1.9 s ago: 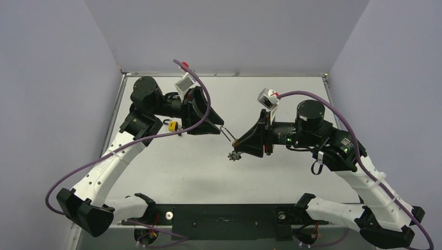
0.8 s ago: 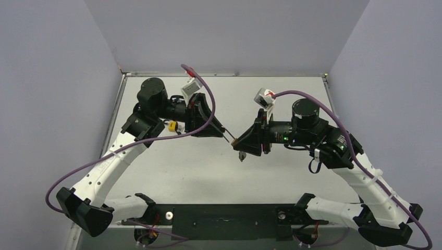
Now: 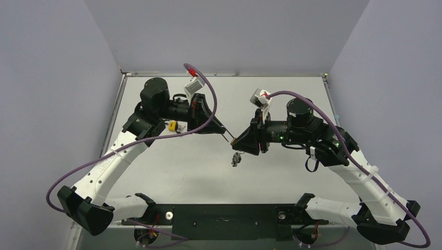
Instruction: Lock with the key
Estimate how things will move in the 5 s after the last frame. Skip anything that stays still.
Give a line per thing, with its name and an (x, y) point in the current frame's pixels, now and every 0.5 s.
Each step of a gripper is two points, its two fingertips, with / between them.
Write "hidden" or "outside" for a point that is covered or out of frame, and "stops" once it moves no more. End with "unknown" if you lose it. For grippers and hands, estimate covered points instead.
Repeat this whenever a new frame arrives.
brass long-shackle padlock: (229, 137) (233, 116) (233, 100) (233, 94) (233, 96) (231, 97) (230, 95) (230, 95) (229, 101) (226, 105) (224, 106)
key with grey figurine keychain: (237, 157) (239, 132) hidden hidden (244, 115) (244, 117) (241, 115) (243, 113) (241, 120) (239, 124) (238, 124)
robot's left gripper: (226, 130)/(226, 130) (227, 114)/(227, 114) (220, 88)/(220, 88) (223, 86)/(223, 86) (222, 88)/(222, 88) (221, 88)/(221, 88) (220, 87)/(220, 87) (219, 87)/(219, 87) (218, 89)/(218, 89) (218, 98)/(218, 98) (219, 100)/(219, 100)
robot's right gripper: (233, 145)/(235, 142) (239, 123)/(249, 116) (241, 96)/(247, 89) (235, 96)/(237, 91) (236, 101)/(237, 96) (235, 101)/(236, 98) (235, 103)/(236, 95) (235, 100)/(236, 97) (236, 102)/(236, 101) (232, 112)/(232, 110) (230, 111)/(230, 110)

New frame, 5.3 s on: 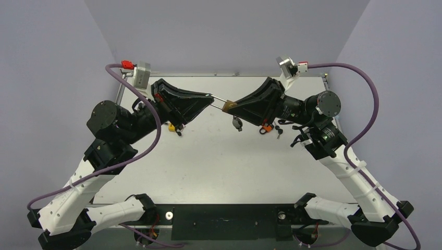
brass long-shackle padlock: (222, 104) (222, 103) (224, 109) (227, 115) (229, 122) (232, 124) (231, 120) (230, 117) (231, 124) (233, 148) (232, 154)
key with grey figurine keychain: (238, 122) (238, 122) (238, 128) (237, 135) (245, 138) hidden hidden (243, 137) (249, 135) (244, 139) (240, 145)
robot's left gripper: (217, 98)/(217, 98) (220, 98)/(220, 98) (220, 97)/(220, 97) (221, 108)/(221, 108) (224, 115)/(224, 115) (227, 115)/(227, 115) (228, 114)/(228, 114) (217, 97)/(217, 97) (227, 121)/(227, 121) (231, 142)/(231, 142) (229, 148)/(229, 147)
robot's right gripper: (228, 109)/(228, 108) (227, 107)/(227, 106) (227, 106)/(227, 104) (240, 113)/(244, 103) (238, 125)/(240, 118) (237, 134)/(238, 127) (237, 132)/(237, 132) (241, 136)/(241, 136) (248, 130)/(248, 130) (243, 138)/(243, 138) (240, 141)/(240, 141)

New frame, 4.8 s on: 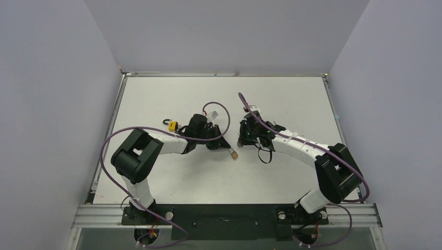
yellow padlock with keys: (173, 126) (173, 126) (173, 126) (173, 126) (173, 126) (173, 126) (174, 127) (178, 134) (189, 124) (201, 117) (207, 114)
robot's left gripper: (230, 146)/(230, 146) (223, 147)/(228, 145) (212, 131)/(220, 130) (163, 117)/(170, 111) (159, 122)/(163, 115) (162, 125)/(164, 121) (166, 123)/(167, 122) (172, 129)/(172, 129) (182, 119)/(182, 119) (198, 113)/(198, 113) (202, 108)/(202, 108)
robot's right gripper: (240, 140)/(240, 140) (235, 139)/(244, 140) (234, 131)/(246, 132) (234, 127)/(247, 128) (235, 128)/(248, 129) (235, 128)/(247, 129) (233, 130)/(245, 131) (220, 128)/(231, 128) (206, 124)/(218, 122) (205, 130)/(219, 122) (209, 122)/(222, 116)

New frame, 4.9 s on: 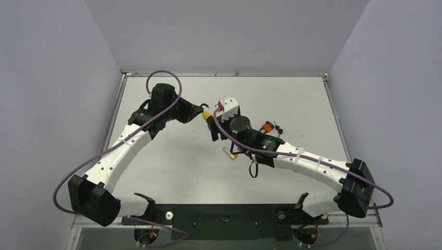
yellow padlock with keys: (207, 114) (208, 112) (210, 111) (213, 111) (220, 112) (229, 114) (235, 124) (240, 129) (243, 130) (244, 129) (247, 129)
robot's left gripper: (202, 109)/(202, 109) (203, 107)/(203, 107) (205, 108)/(205, 108) (208, 106)/(208, 106) (209, 117)/(211, 113) (205, 115)/(210, 113) (221, 103)/(224, 111) (233, 118)/(231, 128) (234, 127)/(233, 133) stops
robot's right gripper: (210, 125)/(223, 118) (206, 120)/(217, 114) (207, 118)/(213, 115) (210, 117)/(215, 115) (218, 118)/(223, 116) (231, 116)/(235, 115) (230, 132)/(232, 130) (235, 138)/(236, 135) (238, 136)/(240, 133) (240, 135)/(241, 132) (242, 134)/(244, 131)

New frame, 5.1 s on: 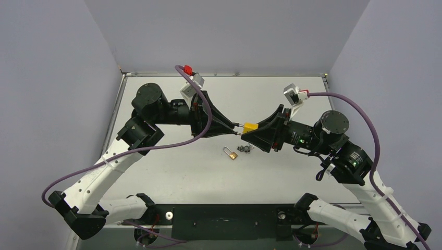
yellow padlock with keys: (247, 128) (249, 128) (252, 128) (253, 116) (248, 112) (247, 115) (246, 115) (245, 115) (247, 115) (250, 114) (252, 113)
robot's left gripper: (234, 127)/(234, 129) (237, 126)/(237, 128) (242, 127)/(242, 127) (242, 115)/(242, 115) (236, 111)/(236, 111) (235, 113)/(235, 113) (235, 113)/(235, 113) (235, 114)/(235, 114) (238, 117)/(238, 117) (245, 115)/(245, 116) (251, 115)/(251, 115)
robot's right gripper: (242, 134)/(244, 131) (244, 132)/(245, 129) (246, 132)/(248, 128) (245, 127)/(254, 116) (252, 117)/(257, 102) (249, 115)/(249, 106) (246, 119)/(246, 113) (244, 120)/(244, 116) (238, 123)/(239, 118) (242, 120)/(242, 115) (245, 118)/(246, 113)

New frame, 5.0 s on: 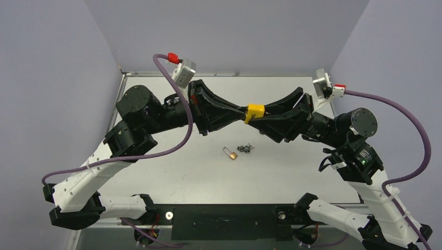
yellow padlock with keys: (252, 113) (254, 112) (251, 112) (249, 118) (248, 124) (251, 121) (251, 119) (247, 118) (244, 117) stops
robot's left gripper: (251, 115)/(251, 115) (256, 114)/(256, 114) (252, 115)/(252, 116) (250, 122)/(250, 123) (245, 132)/(245, 132) (246, 120)/(246, 120) (241, 118)/(241, 118) (237, 117)/(237, 117) (234, 116)/(234, 116) (233, 115)/(234, 115) (229, 114)/(230, 116)
robot's right gripper: (245, 118)/(246, 113) (247, 116)/(248, 110) (241, 117)/(242, 111) (237, 124)/(240, 119) (235, 137)/(239, 132) (233, 128)/(239, 114) (246, 126)/(249, 108) (249, 122)/(248, 109) (246, 122)/(245, 112) (243, 120)/(242, 115) (242, 120)/(242, 116)

